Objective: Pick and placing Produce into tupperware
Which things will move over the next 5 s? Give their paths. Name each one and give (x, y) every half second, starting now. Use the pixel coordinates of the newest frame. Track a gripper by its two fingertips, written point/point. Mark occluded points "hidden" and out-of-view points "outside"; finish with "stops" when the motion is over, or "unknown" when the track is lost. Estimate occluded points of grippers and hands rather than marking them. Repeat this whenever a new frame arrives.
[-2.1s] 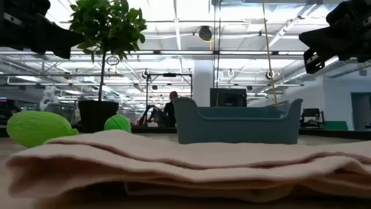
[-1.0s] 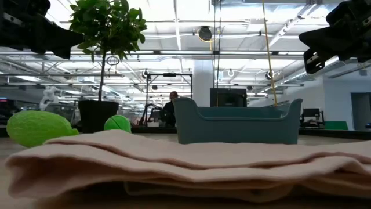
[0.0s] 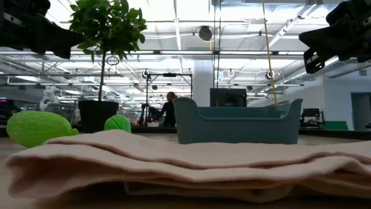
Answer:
robot's left gripper: (84, 39)/(83, 38) (84, 39)/(83, 38) (84, 39)/(83, 38) (85, 25)/(84, 24) (85, 13)/(84, 11) (87, 19)/(86, 18) outside (86, 3)/(85, 1) (78, 9)/(76, 8) (69, 13)/(67, 12) (67, 58)/(49, 46)

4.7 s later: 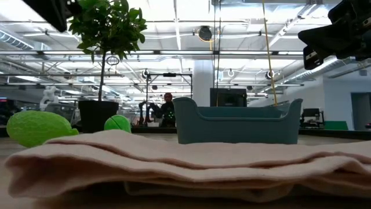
green toy melon: (41, 129) (41, 129) (41, 129) (41, 129) (41, 129) (41, 129) (41, 129) (40, 129) (55, 105) (71, 80) (90, 61)
robot's left gripper: (66, 34)/(62, 30) (74, 65)/(48, 47) (78, 87)/(50, 69) (72, 106)/(37, 101) (64, 117)/(27, 118) (60, 131)/(20, 136) (61, 131)/(24, 136) (57, 131)/(32, 134) (59, 118)/(33, 119) (82, 76)/(64, 70) (98, 67)/(90, 60)

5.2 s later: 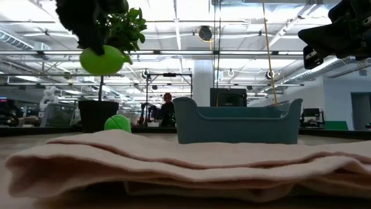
green toy melon: (103, 60) (132, 47) (166, 50) (195, 58) (211, 55) (214, 61) (216, 78) (218, 96) (223, 106) (219, 109) (212, 118)
robot's left gripper: (111, 66)/(105, 56) (138, 55)/(133, 42) (174, 58)/(170, 46) (200, 65)/(203, 59) (210, 56)/(214, 50) (222, 77)/(229, 77) (223, 92)/(232, 96) (214, 99)/(224, 105) (222, 104)/(231, 108) (214, 108)/(222, 113) (212, 118)/(219, 124)
robot's right gripper: (299, 38)/(299, 38) (299, 38)/(299, 38) (298, 42)/(298, 42) (298, 43)/(298, 43) (298, 43)/(298, 43) (297, 43)/(297, 43) stops

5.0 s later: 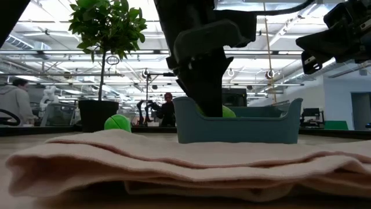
green toy melon: (212, 118) (212, 120) (209, 122) (202, 124) (196, 126) (194, 125) stops
blue plastic bin: (238, 123) (238, 123) (235, 123) (230, 123) (225, 122) (224, 122) stops
robot's left gripper: (212, 118)/(219, 124) (211, 122)/(218, 125) (212, 122)/(218, 126) (204, 131)/(209, 137) (201, 134)/(207, 142) (211, 126)/(218, 133) (200, 76)/(203, 77) (199, 56)/(199, 56) (189, 47)/(189, 47) (158, 97)/(158, 97) (158, 104)/(158, 104)
robot's right gripper: (297, 46)/(297, 46) (297, 46)/(297, 46) (297, 46)/(297, 46) (297, 46)/(297, 46) (297, 46)/(297, 46) (297, 47)/(297, 47) (297, 47)/(297, 47) (297, 48)/(297, 48) (297, 47)/(297, 47) (297, 55)/(297, 55) (299, 67)/(299, 67)

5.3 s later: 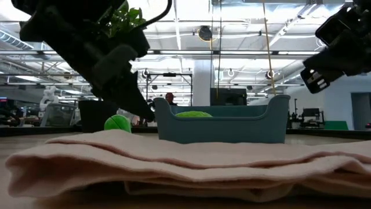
green toy melon: (193, 124) (193, 124) (193, 124) (196, 124) (201, 124) (204, 124) stops
blue plastic bin: (222, 122) (222, 122) (222, 122) (226, 122) (232, 122) stops
robot's left gripper: (156, 120)/(156, 120) (162, 121)/(162, 121) (164, 116)/(164, 116) (164, 111)/(164, 111) (165, 108)/(165, 108) (170, 123)/(170, 123) (172, 120)/(172, 120) (165, 130)/(165, 130) (145, 103)/(145, 103) (125, 36)/(125, 36) (93, 11)/(93, 11)
robot's right gripper: (306, 69)/(306, 69) (320, 81)/(320, 81) (307, 101)/(307, 101) (300, 108)/(300, 108) (292, 105)/(292, 105) (285, 104)/(285, 104) (283, 105)/(283, 105) (283, 106)/(283, 106) (290, 111)/(290, 111) (290, 67)/(290, 67) (284, 56)/(284, 56)

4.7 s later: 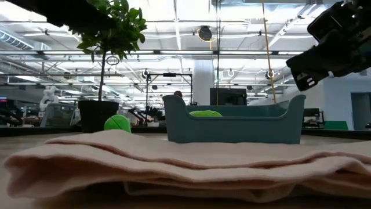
robot's left gripper: (118, 24)/(118, 24) (79, 4)/(79, 4) (88, 25)/(88, 25) (91, 28)/(90, 27) (91, 29)/(90, 28) (91, 29)/(90, 29) (91, 29)/(90, 29) (91, 30)/(90, 30) (91, 34)/(89, 33) (90, 37)/(88, 37) (90, 37)/(88, 37)
robot's right gripper: (287, 62)/(287, 62) (280, 56)/(280, 56) (276, 70)/(276, 70) (264, 69)/(263, 70) (253, 61)/(252, 71) (246, 49)/(245, 63) (240, 72)/(240, 87) (221, 76)/(224, 91) (213, 103)/(220, 114) (206, 107)/(214, 119) (200, 105)/(209, 118)

